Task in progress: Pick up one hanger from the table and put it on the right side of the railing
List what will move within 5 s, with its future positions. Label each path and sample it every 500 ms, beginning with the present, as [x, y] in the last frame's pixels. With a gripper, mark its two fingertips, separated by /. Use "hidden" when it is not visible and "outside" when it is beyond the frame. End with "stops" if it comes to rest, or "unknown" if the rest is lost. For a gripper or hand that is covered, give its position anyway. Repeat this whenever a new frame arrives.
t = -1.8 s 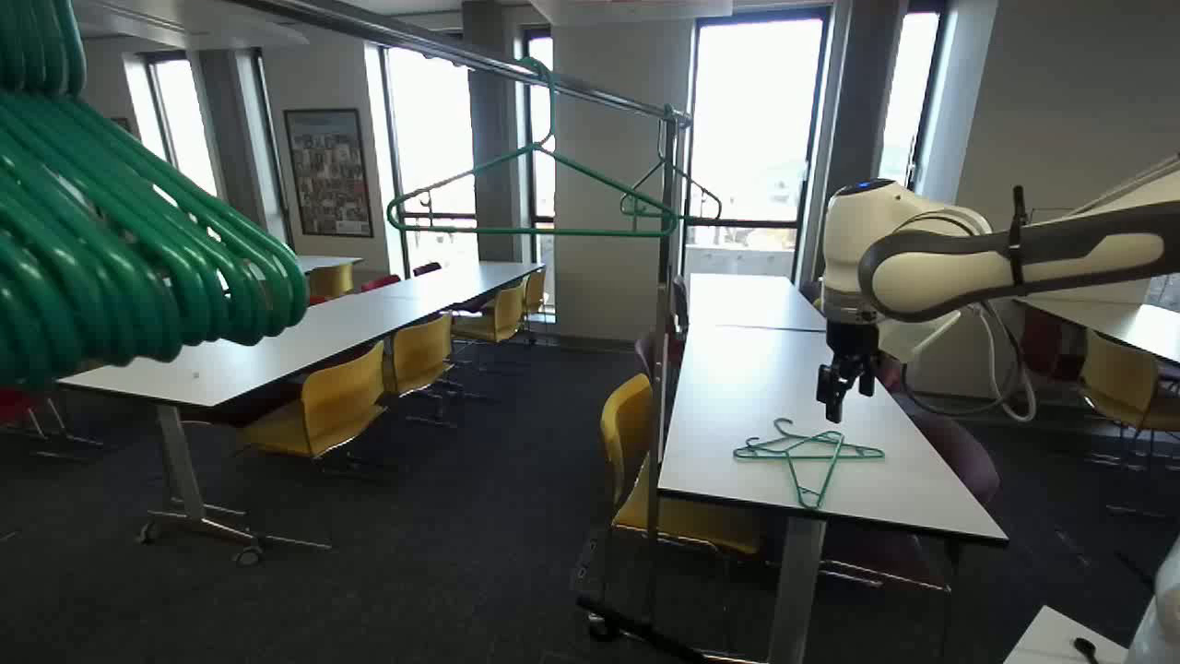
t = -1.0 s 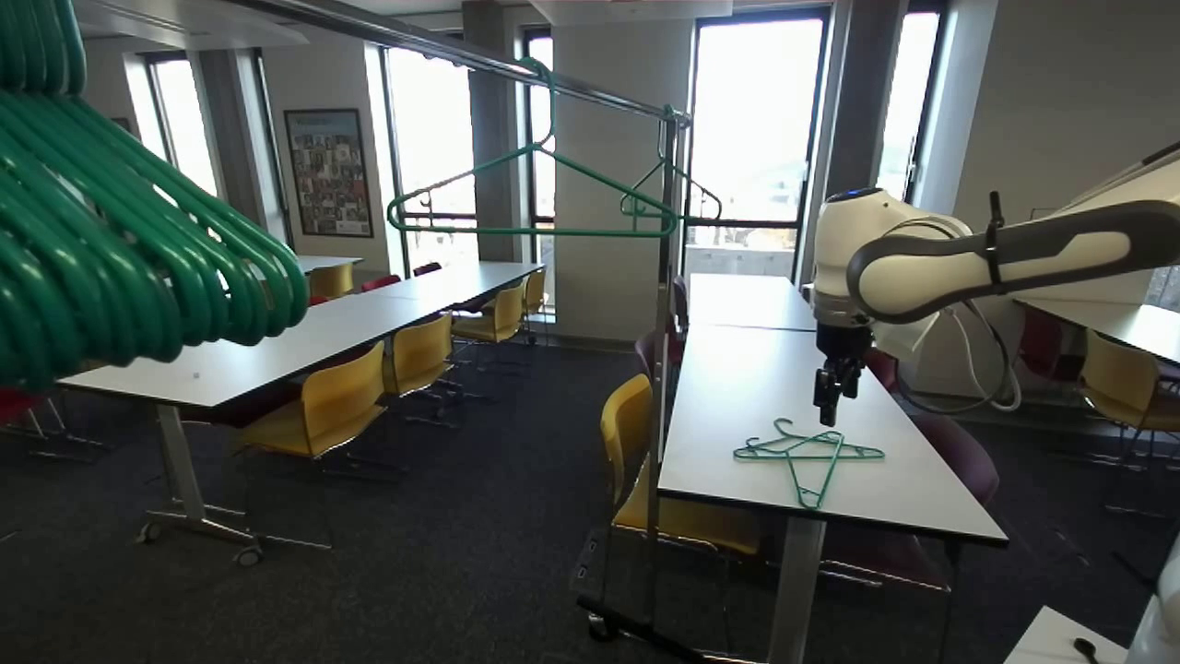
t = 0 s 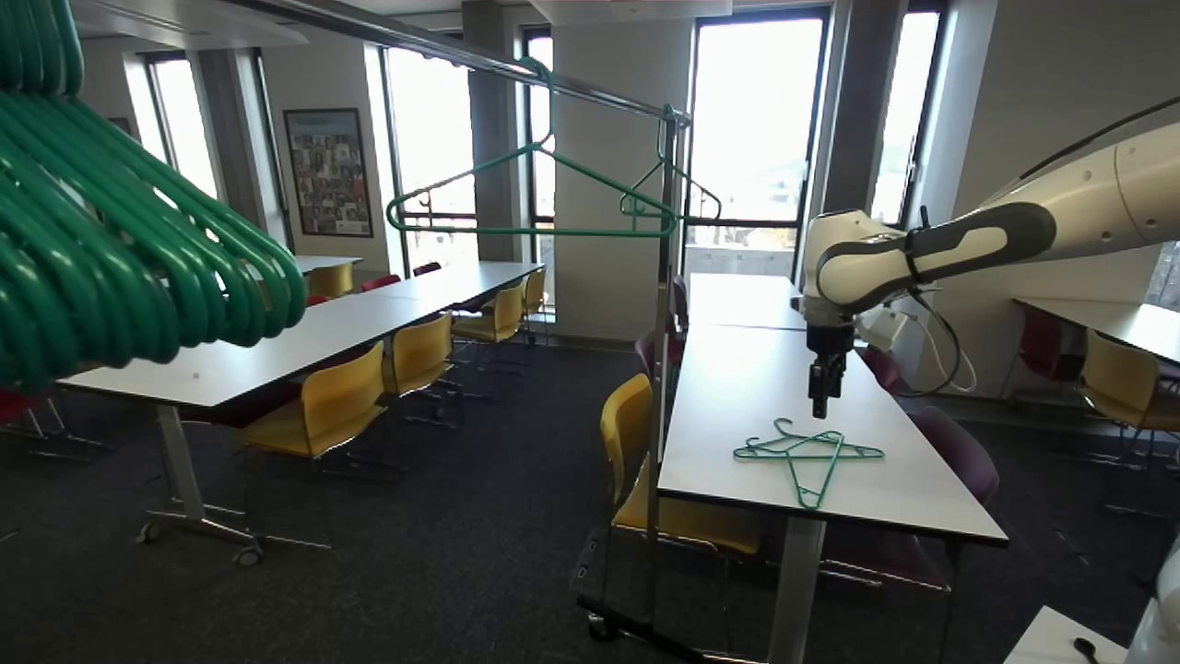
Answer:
gripper: [833, 396]/[820, 417] [818, 391]/[803, 411] [806, 393]/[787, 408] [802, 403]/[781, 415] [801, 402]/[780, 415] [795, 430]/[781, 446] [801, 462]/[791, 480] [801, 481]/[793, 500] [797, 488]/[788, 507] stops

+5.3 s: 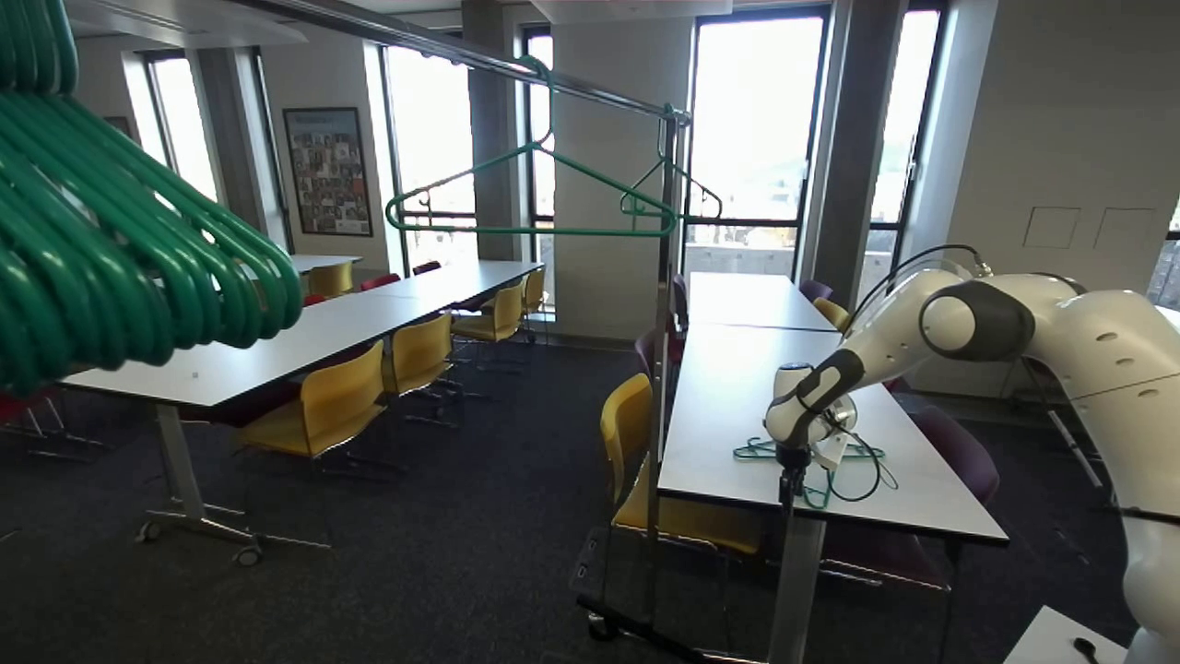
gripper: [797, 494]/[788, 514] [795, 490]/[787, 510] [809, 494]/[803, 515] [821, 502]/[815, 522] [821, 500]/[814, 521] [820, 501]/[813, 522] [814, 500]/[807, 521] [810, 498]/[803, 520] [807, 506]/[803, 518] stops

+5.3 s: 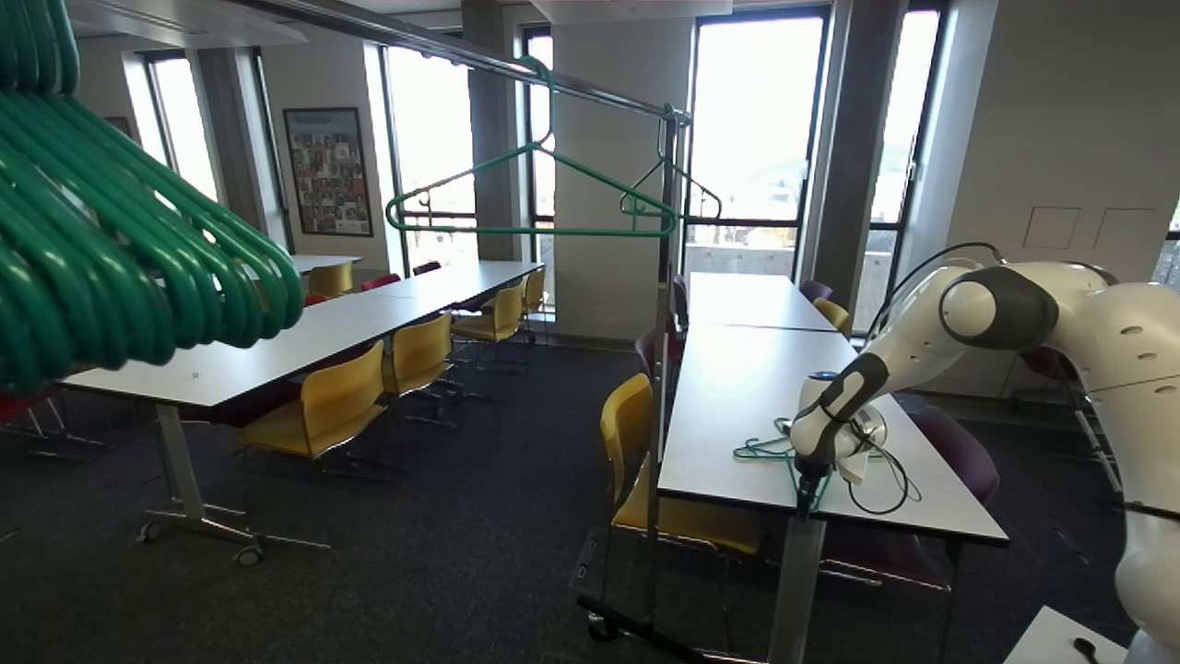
green plastic hanger: [808, 463] [808, 463] [808, 463] [806, 462] [801, 453] [773, 442] [732, 430] [713, 425] [719, 432] [727, 441] [704, 415]
gripper: [808, 504]/[802, 521] [808, 498]/[802, 520] [806, 503]/[803, 512] [804, 507]/[803, 511] [805, 499]/[804, 504] [795, 499]/[796, 505] [761, 493]/[763, 499] [755, 482]/[759, 487] [790, 476]/[795, 481] [804, 491]/[811, 496] [794, 468]/[803, 471]

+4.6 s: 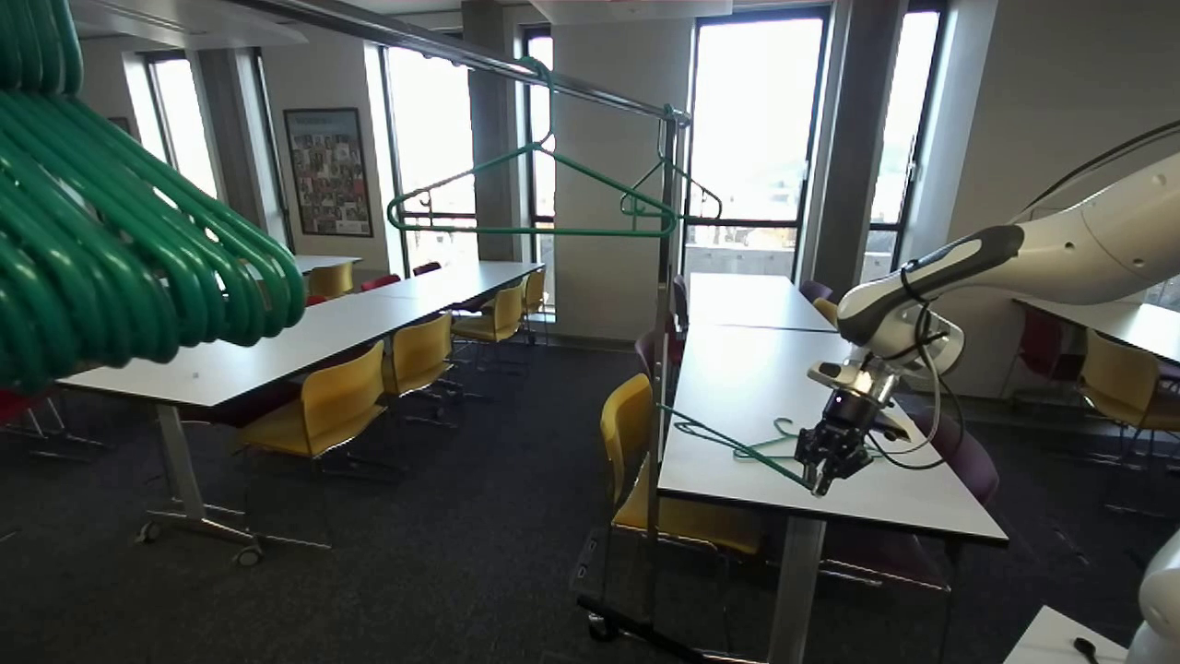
green plastic hanger: [728, 443] [698, 408] [669, 378] [654, 375] [643, 355] [651, 319] [664, 289] [673, 262] [657, 238] [638, 207] [634, 188]
gripper: [807, 493]/[815, 497] [787, 457]/[796, 460] [757, 417]/[766, 419] [741, 414]/[749, 415] [738, 398]/[747, 400] [750, 375]/[760, 378] [771, 361]/[782, 365] [785, 354]/[795, 359] [766, 324]/[777, 328] [735, 274]/[745, 278] [729, 254]/[739, 256]

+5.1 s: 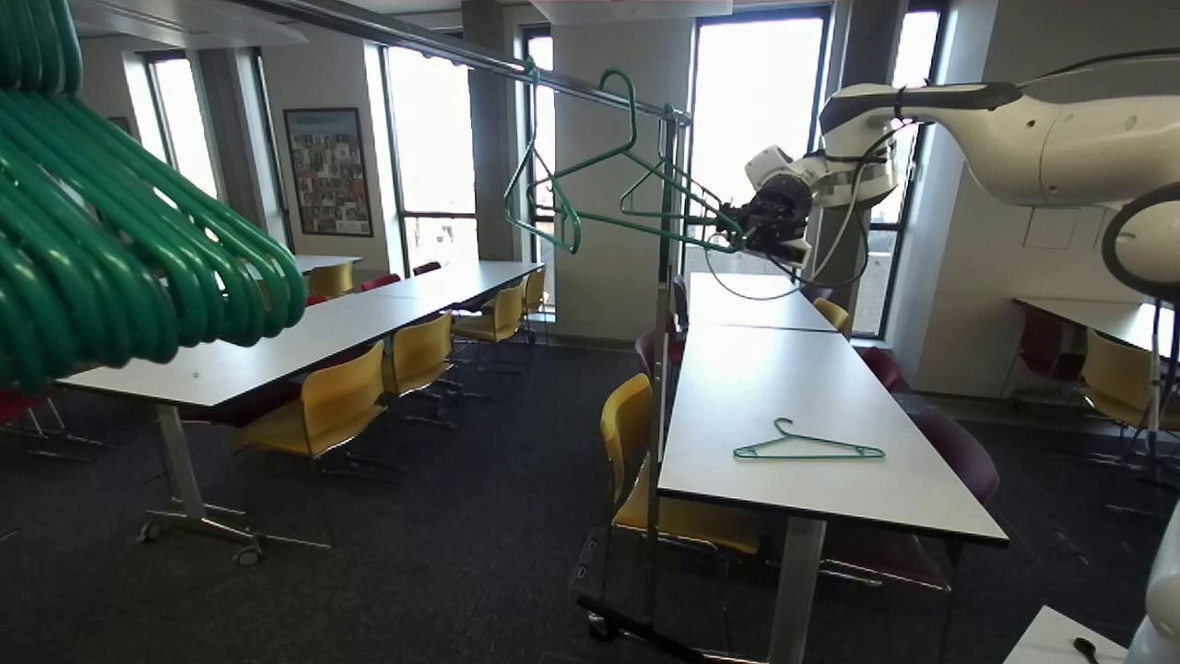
gripper: [728, 246]/[739, 248] [729, 212]/[739, 214] [717, 193]/[727, 192] [702, 194]/[711, 191] [687, 204]/[709, 193] [671, 240]/[695, 234] [686, 242]/[692, 250] [701, 234]/[690, 257] [704, 233]/[689, 262] [683, 246]/[674, 279] [684, 242]/[675, 273]

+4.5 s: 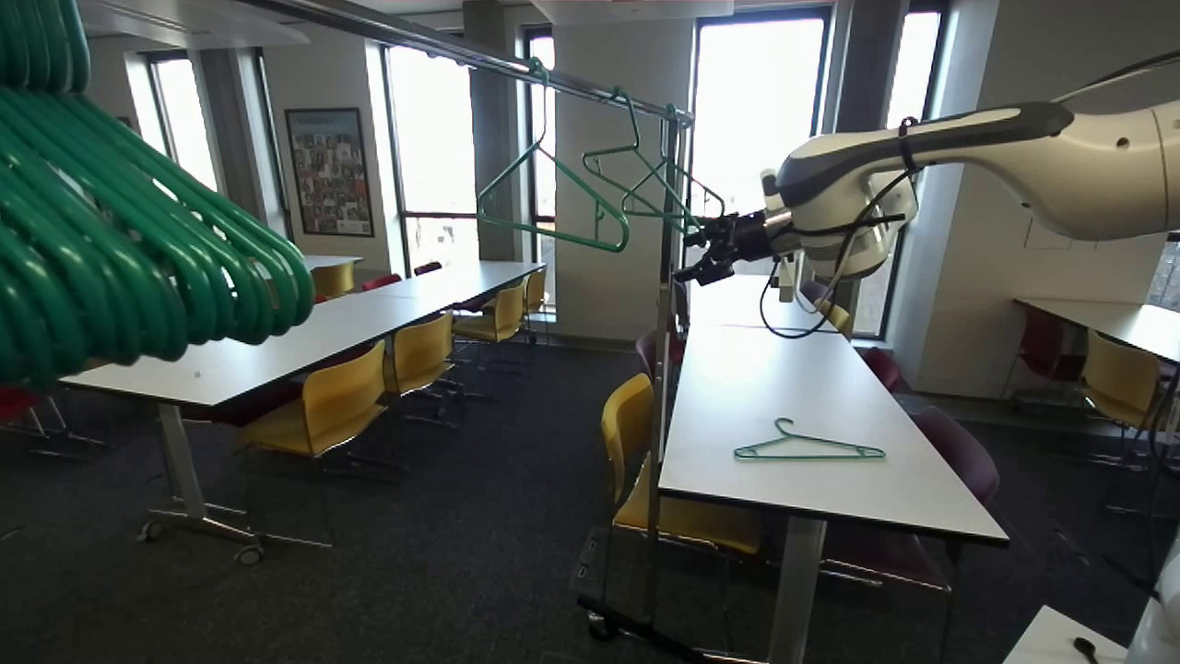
green plastic hanger: [638, 177] [636, 176] [634, 175] [636, 175] [638, 178] [639, 180] [652, 179] [658, 177] [664, 181] stops
gripper: [684, 245]/[675, 278] [682, 243]/[675, 275] [690, 235]/[676, 264] [684, 245]/[678, 276] [684, 245]/[680, 276] [682, 242]/[678, 274] [664, 184]/[659, 218] [660, 177]/[654, 208] [687, 180]/[671, 209] [710, 204]/[688, 236] [723, 214]/[704, 250]

